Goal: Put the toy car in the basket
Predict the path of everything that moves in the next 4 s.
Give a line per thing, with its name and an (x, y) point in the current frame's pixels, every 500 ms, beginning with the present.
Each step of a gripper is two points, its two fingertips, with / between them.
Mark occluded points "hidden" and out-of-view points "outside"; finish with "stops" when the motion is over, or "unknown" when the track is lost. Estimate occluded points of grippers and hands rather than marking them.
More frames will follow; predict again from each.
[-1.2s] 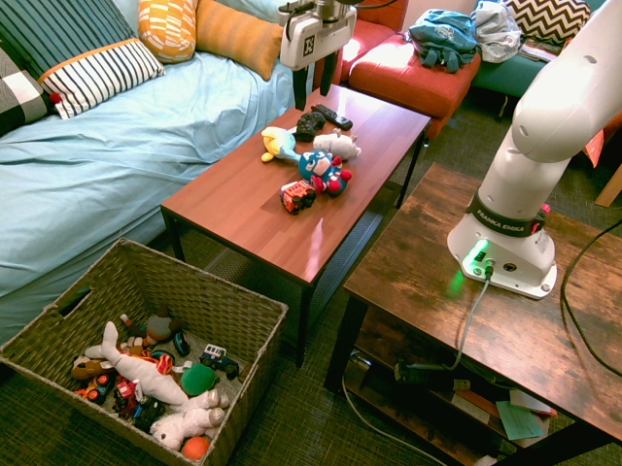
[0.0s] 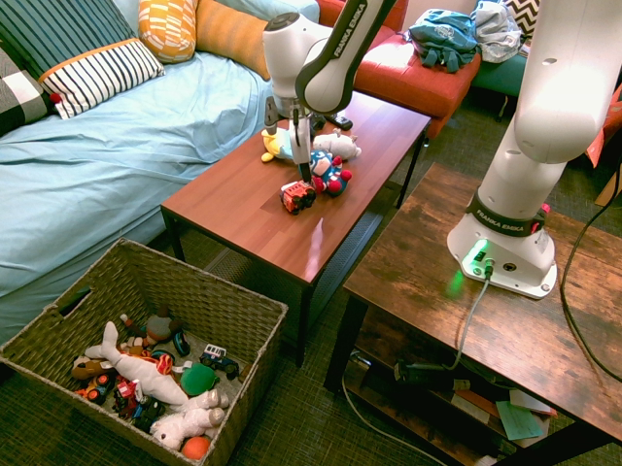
orange toy car: (297, 196) (297, 196) (297, 196) (294, 194) (287, 188) (278, 178) (268, 168) (212, 232) (198, 257)
robot gripper: (308, 183)/(307, 163) (302, 194)/(299, 175) (301, 200)/(297, 182) (298, 202)/(294, 186) (292, 196)/(288, 182) (285, 187)/(280, 171) (278, 179)/(271, 161) (226, 245)/(213, 223) (211, 268)/(199, 248)

